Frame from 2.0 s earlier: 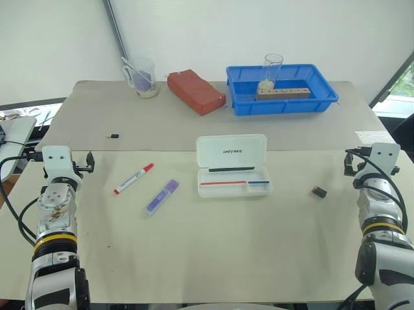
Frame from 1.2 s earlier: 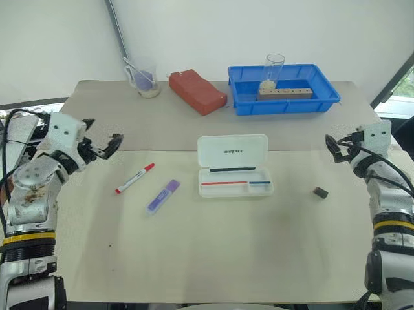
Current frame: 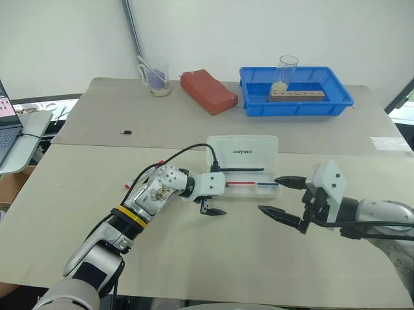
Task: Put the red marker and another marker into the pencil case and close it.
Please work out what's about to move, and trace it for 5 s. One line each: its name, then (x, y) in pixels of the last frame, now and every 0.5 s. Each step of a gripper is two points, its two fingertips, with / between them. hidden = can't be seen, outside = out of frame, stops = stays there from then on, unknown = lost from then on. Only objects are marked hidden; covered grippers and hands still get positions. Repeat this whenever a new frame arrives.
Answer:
translucent white pencil case: (243, 167) (241, 169) (237, 187) stops
white marker with red cap: (144, 175) (144, 175) (145, 175) (144, 175) (141, 174) (144, 173) (141, 172) (180, 149) (239, 185) (236, 190) (235, 190)
left gripper: (227, 213)/(229, 185) (226, 200)/(226, 186) (219, 218)/(219, 203) (217, 226)/(223, 192) (173, 152)/(155, 134) (155, 170)/(138, 154) (143, 176)/(136, 170) (175, 155)/(171, 149) (229, 189)/(229, 181) (217, 195)/(215, 186) (194, 197)/(190, 188)
right gripper: (257, 206)/(274, 180) (256, 198)/(272, 170) (256, 206)/(270, 176) (257, 201)/(269, 172) (232, 186)/(243, 154) (221, 183)/(231, 150) (214, 177)/(224, 143) (236, 193)/(247, 163) (251, 205)/(263, 179) (244, 204)/(257, 175) (230, 202)/(239, 170)

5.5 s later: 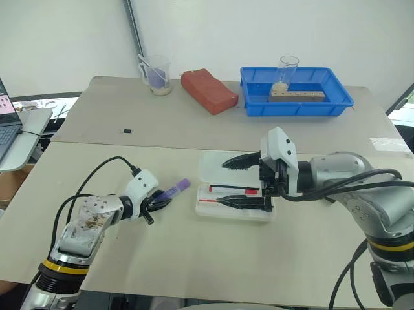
purple highlighter: (169, 194) (206, 185) (224, 200) (224, 206) (224, 209) stops
small black and red eraser: (329, 197) hidden hidden hidden hidden (331, 197) (332, 197) (298, 191) (269, 205) (266, 214) (265, 214)
left gripper: (172, 199)/(165, 191) (201, 192)/(199, 179) (219, 206)/(219, 193) (222, 209)/(223, 189) (224, 207)/(226, 176) (256, 203)/(260, 161) (263, 202)/(267, 158) (239, 215)/(243, 175) (229, 229)/(235, 190) (230, 229)/(236, 190) (210, 131)/(206, 125)
right gripper: (216, 200)/(221, 165) (241, 204)/(249, 173) (251, 210)/(263, 181) (260, 207)/(273, 180) (272, 201)/(287, 178) (314, 204)/(331, 186) (324, 200)/(333, 192) (291, 194)/(294, 187) (263, 208)/(265, 198) (261, 219)/(262, 200) (248, 172)/(262, 147)

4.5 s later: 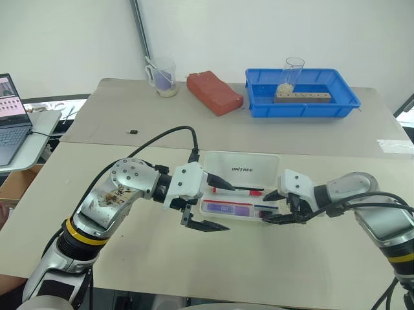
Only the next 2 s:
translucent white pencil case: (241, 187) (241, 187) (241, 187) (245, 204) (244, 206)
left gripper: (230, 229)/(236, 190) (210, 131)/(206, 125) (209, 154)/(210, 149) (218, 183)/(217, 179) (222, 204)/(223, 198)
right gripper: (261, 219)/(262, 200) (248, 172)/(262, 147) (243, 158)/(263, 132) (250, 170)/(267, 143) (261, 215)/(269, 187)

